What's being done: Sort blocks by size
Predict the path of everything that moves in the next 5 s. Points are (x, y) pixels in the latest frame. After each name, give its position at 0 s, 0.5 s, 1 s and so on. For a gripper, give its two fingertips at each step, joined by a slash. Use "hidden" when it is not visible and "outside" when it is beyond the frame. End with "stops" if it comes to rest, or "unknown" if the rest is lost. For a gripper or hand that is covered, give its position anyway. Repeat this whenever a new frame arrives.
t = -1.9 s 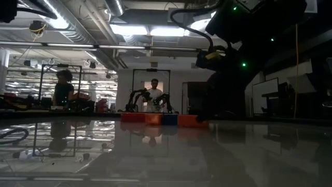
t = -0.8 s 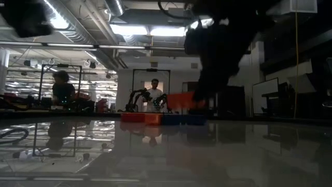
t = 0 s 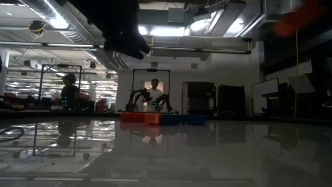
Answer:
long red block: (133, 118) (133, 118) (133, 118) (133, 118) (133, 117) (121, 104) (66, 60) (11, 16) hidden hidden hidden
robot's left gripper: (143, 57)/(149, 53) (150, 84)/(156, 83) (138, 103)/(145, 103) (127, 110)/(132, 111) (126, 121)/(131, 123) (126, 108)/(129, 106) (103, 49)/(101, 38) outside (47, 9)/outside outside outside
robot's right gripper: outside/(317, 10) outside outside outside outside outside (248, 15)/(248, 17) (215, 67)/(216, 66) (194, 53)/(192, 54) outside outside

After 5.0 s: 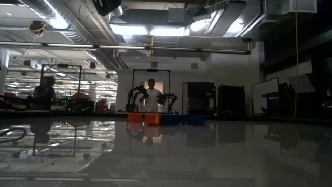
long red block: hidden hidden hidden (138, 2) (140, 3) (160, 8) (198, 14) hidden hidden hidden hidden
small orange block: (135, 117) (135, 117) (135, 117) (135, 117) (135, 117) (135, 117) (135, 117) (135, 117) (135, 117) (135, 117) (121, 92)
robot's left gripper: outside outside outside (136, 4)/outside (144, 8)/outside (140, 20)/(139, 1) (143, 62)/(147, 56) (143, 97)/(149, 97) (140, 101)/(146, 102) (136, 112)/(142, 113) (132, 118)/(136, 120)

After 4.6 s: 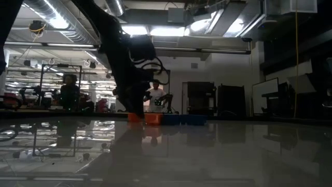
small orange block: (135, 117) (118, 85) (101, 53) (66, 20) hidden hidden hidden hidden hidden hidden hidden
robot's left gripper: (135, 115)/(141, 117) (131, 117)/(134, 118) (134, 80)/(136, 75) (35, 22)/(25, 4) outside outside outside outside outside outside (30, 14)/outside
robot's right gripper: outside outside outside (215, 34)/(220, 38) (196, 59)/(202, 64) (188, 95)/(196, 98) (194, 110)/(202, 110) (198, 124)/(203, 123) (169, 93)/(173, 99) outside/(94, 11) outside

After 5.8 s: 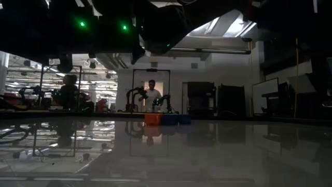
robot's left gripper: (55, 17)/outside (55, 17)/outside (64, 27)/(58, 14) (107, 43)/(114, 32) (145, 83)/(156, 77) (150, 106)/(162, 104) (150, 111)/(162, 110) (149, 110)/(161, 110) (153, 105)/(165, 105) (145, 110)/(158, 109) (148, 112)/(162, 110)
robot's right gripper: outside outside (96, 30)/(103, 41) (186, 27)/(186, 29) (223, 39)/(220, 38) (243, 64)/(240, 61) (248, 82)/(244, 80) (245, 82)/(241, 80) stops

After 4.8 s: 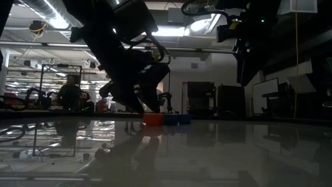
orange block: (154, 119) (151, 120) (155, 118) (165, 97) (175, 72) (182, 57) (197, 53) (220, 47) hidden hidden hidden
blue block: (171, 119) (175, 120) (181, 120) stops
blue block: (184, 119) (184, 119) (192, 119) stops
robot's left gripper: (144, 111)/(158, 110) (145, 121)/(159, 121) (148, 121)/(154, 122) (156, 85)/(160, 84) (164, 70)/(167, 69) (170, 63)/(173, 61) (170, 64)/(175, 59) (171, 71)/(178, 68) (180, 83)/(187, 82) (177, 100)/(185, 100) (178, 103)/(186, 104)
robot's right gripper: (244, 82)/(240, 80) (243, 82)/(239, 80) (235, 79)/(232, 79) (203, 62)/(199, 67) (181, 45)/(177, 51) (174, 58)/(171, 62) (187, 59)/(185, 62) (255, 28)/(250, 35) outside outside outside

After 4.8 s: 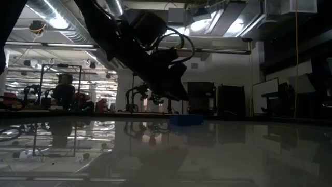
robot's left gripper: (180, 99)/(187, 99) (177, 114)/(185, 114) (175, 113)/(183, 111) (167, 95)/(173, 93) (144, 84)/(146, 83) (136, 89)/(136, 90) (136, 89)/(137, 90) (136, 89)/(136, 90) (136, 89)/(136, 90) (112, 64)/(110, 62) (81, 61)/(76, 57)
robot's right gripper: outside outside (248, 6)/(251, 11) (207, 59)/(215, 63) (177, 91)/(186, 95) (174, 104)/(183, 108) (175, 107)/(184, 110) (175, 107)/(184, 111) (175, 108)/(184, 111) (175, 109)/(184, 113) (175, 111)/(184, 115)

